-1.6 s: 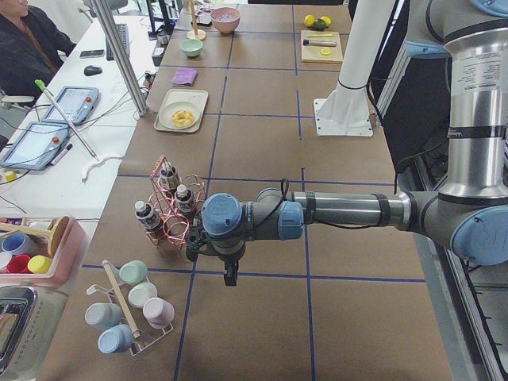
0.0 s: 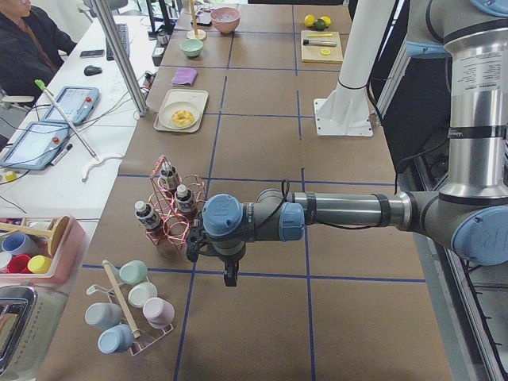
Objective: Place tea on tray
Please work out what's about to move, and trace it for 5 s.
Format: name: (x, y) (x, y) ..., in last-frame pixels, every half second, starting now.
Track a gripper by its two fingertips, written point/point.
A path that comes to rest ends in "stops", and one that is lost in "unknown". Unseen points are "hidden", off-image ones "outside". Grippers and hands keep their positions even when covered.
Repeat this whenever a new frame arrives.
robot's left gripper: (234, 279)/(236, 249) (232, 275)/(235, 246) (222, 243)/(228, 215) (213, 205)/(219, 178) (200, 190)/(207, 166) (188, 184)/(196, 161) (184, 189)/(191, 167) (182, 199)/(188, 177) (178, 198)/(184, 178) (178, 199)/(183, 182) (178, 193)/(180, 185)

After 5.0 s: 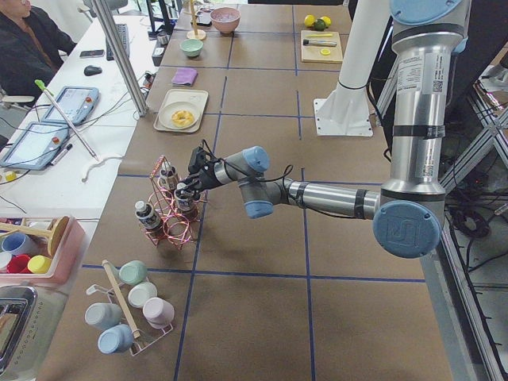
tea bottle with white cap: (186, 202) (185, 199) (184, 195) (184, 190) (184, 182) (187, 171) (194, 161) (206, 148) (222, 129) (240, 106) (242, 102)
tea bottle with white cap: (149, 221) (155, 221) (160, 221) stops
robot's left gripper: (178, 193)/(180, 185) (182, 186)/(184, 178) (178, 185)/(181, 177) (169, 187)/(171, 178) (168, 180)/(171, 172) (173, 163)/(175, 154) (178, 151)/(181, 142) (193, 133)/(195, 125) (206, 111)/(208, 105) (230, 89)/(232, 84) (233, 85)/(234, 80)

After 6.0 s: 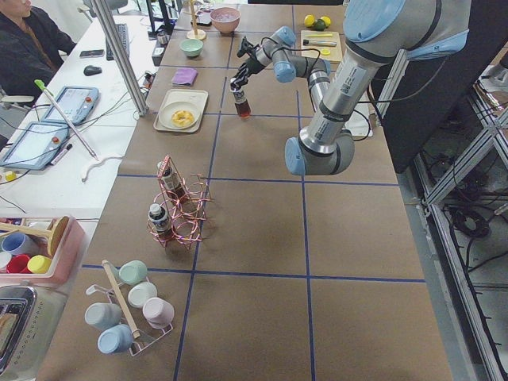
robot's left gripper: (232, 87)/(233, 82) (234, 87)/(236, 82) (236, 87)/(237, 82) (237, 89)/(239, 77) (238, 84)/(241, 70) (239, 89)/(242, 75) (241, 108)/(245, 95) (235, 134)/(241, 121) (227, 171)/(236, 156) (209, 227)/(223, 207) (209, 266)/(224, 242)
robot's right gripper: outside outside outside outside outside outside outside outside (224, 13)/(228, 9) (233, 33)/(236, 28) (245, 60)/(248, 52)

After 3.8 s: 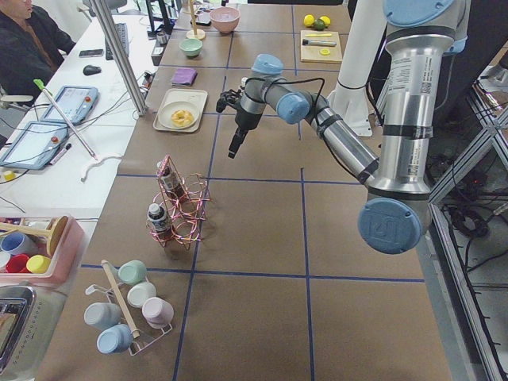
tea bottle with white cap: (247, 101) (247, 101) (247, 101) (247, 101) (247, 101) (247, 101) (247, 100) (246, 98) (246, 97) (236, 92) (215, 84)
robot's left gripper: (231, 158)/(239, 144) (214, 207)/(226, 189) (208, 255)/(223, 232) (211, 277)/(225, 252) (212, 283)/(226, 256) (212, 282)/(226, 255) (212, 281)/(226, 255) stops
robot's right gripper: (224, 8)/(227, 4) (229, 26)/(232, 22) (243, 50)/(245, 43) (250, 76)/(251, 67) (247, 84)/(248, 72) (243, 89)/(244, 77) (243, 90)/(244, 78) (244, 89)/(244, 79) (245, 86)/(245, 81) (237, 74)/(237, 70) (209, 57)/(210, 53)

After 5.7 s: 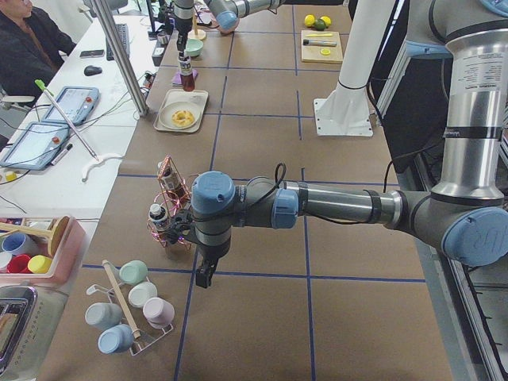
tea bottle with white cap: (187, 72) (185, 76) (184, 79) (184, 81) stops
robot's left gripper: (207, 283)/(221, 254) (206, 282)/(219, 254) (205, 282)/(219, 254) (205, 282)/(219, 254) (204, 282)/(218, 254) (204, 283)/(218, 255) (204, 283)/(218, 255) (205, 284)/(219, 255) (216, 288)/(226, 258) (226, 283)/(229, 252) (236, 288)/(237, 258)
robot's right gripper: (182, 56)/(183, 52) (178, 60)/(179, 56) (178, 63)/(179, 59) (180, 65)/(181, 60) (180, 65)/(181, 61) (180, 65)/(181, 61) (179, 64)/(181, 55) (187, 48)/(189, 39) (215, 30)/(214, 22) (227, 21)/(225, 14) (236, 8)/(233, 2)

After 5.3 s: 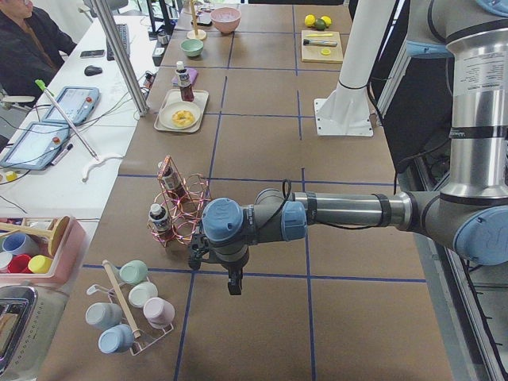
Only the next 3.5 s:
robot's right gripper: (242, 4)/outside outside outside outside (258, 0)/outside stops

